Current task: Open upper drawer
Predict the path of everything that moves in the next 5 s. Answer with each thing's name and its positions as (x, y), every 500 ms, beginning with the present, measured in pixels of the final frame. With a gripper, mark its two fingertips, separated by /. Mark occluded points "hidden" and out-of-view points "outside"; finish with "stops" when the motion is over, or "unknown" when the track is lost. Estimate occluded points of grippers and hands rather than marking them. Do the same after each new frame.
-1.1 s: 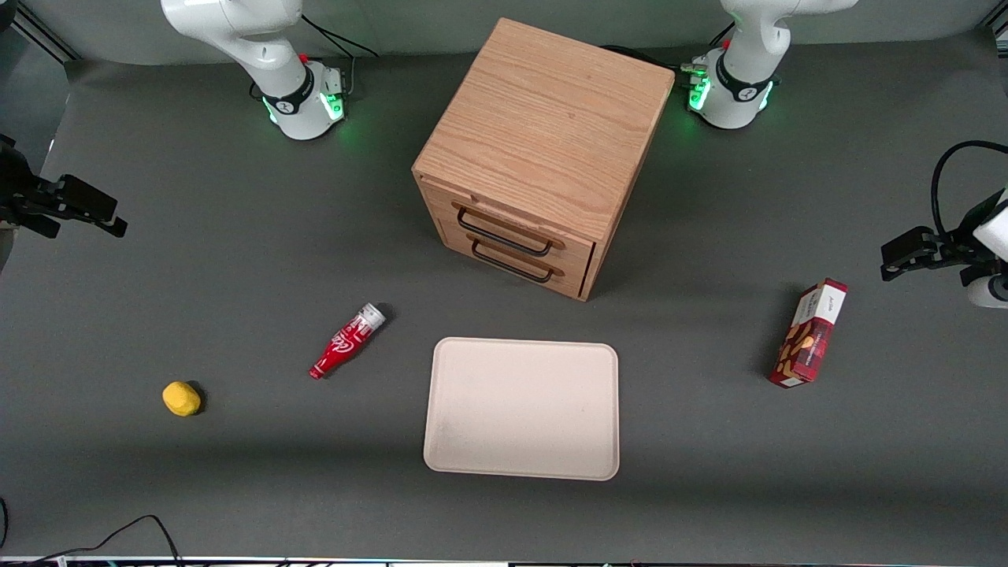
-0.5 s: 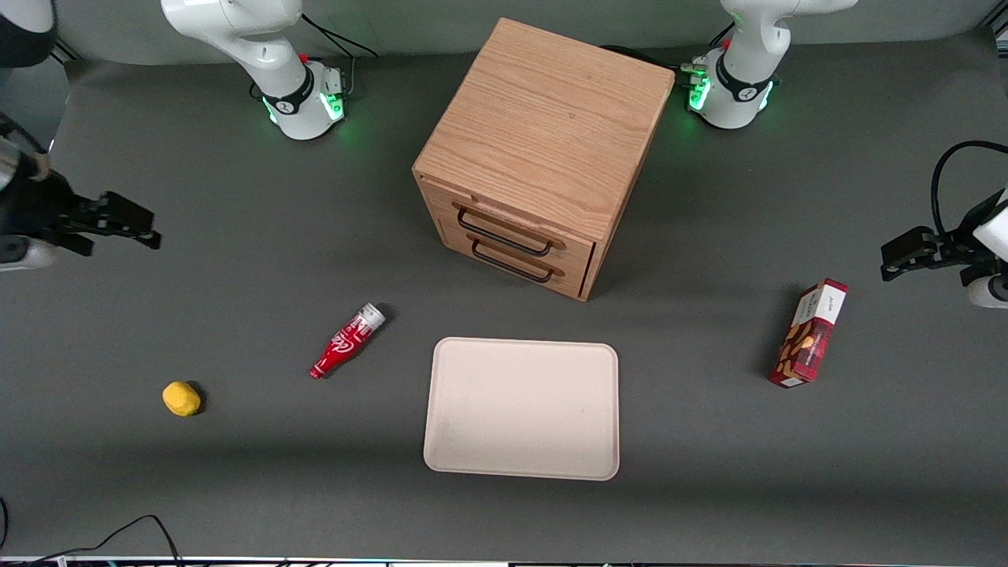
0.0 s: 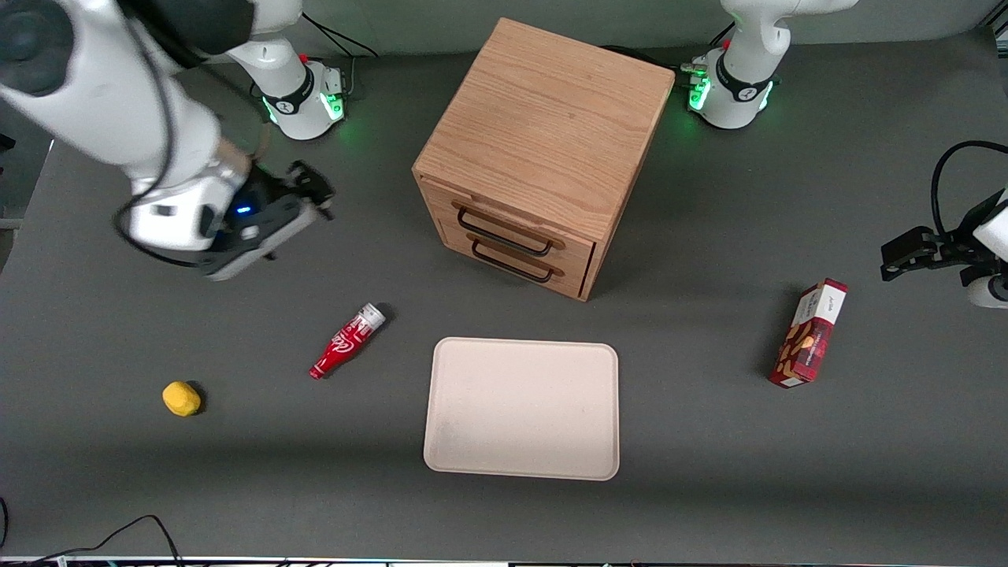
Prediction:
wooden upper drawer with black handle: (528, 176) (528, 176) (528, 176) (528, 176) (525, 184) (508, 220) (488, 261) (482, 276) stops
gripper: (271, 254)/(324, 217) (409, 256)/(443, 209) (458, 278)/(486, 231) (482, 278)/(507, 233) (481, 293)/(506, 250) (459, 336)/(483, 291) (431, 390)/(456, 342) (427, 396)/(457, 349) (382, 339)/(429, 301) (116, 262)/(188, 250) (28, 234)/(93, 236)

